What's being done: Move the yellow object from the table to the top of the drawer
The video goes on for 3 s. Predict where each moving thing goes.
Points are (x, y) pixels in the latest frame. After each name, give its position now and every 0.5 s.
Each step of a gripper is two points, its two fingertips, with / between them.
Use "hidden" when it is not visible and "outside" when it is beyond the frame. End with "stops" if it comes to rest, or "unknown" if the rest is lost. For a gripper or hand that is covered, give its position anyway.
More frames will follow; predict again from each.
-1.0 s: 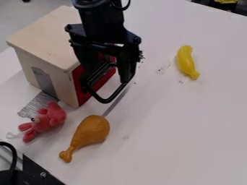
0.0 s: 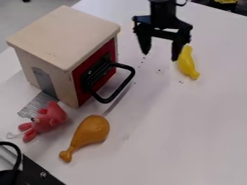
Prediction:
yellow toy banana: (187, 62) (187, 62) (187, 57) (186, 42) (162, 26) (102, 7) (70, 19)
black robot gripper: (146, 54)/(174, 61) (162, 55)/(189, 61) (172, 52)/(196, 58) (173, 45)/(193, 50) (151, 32)/(169, 36) (95, 9)/(112, 12) (53, 27)/(72, 33)

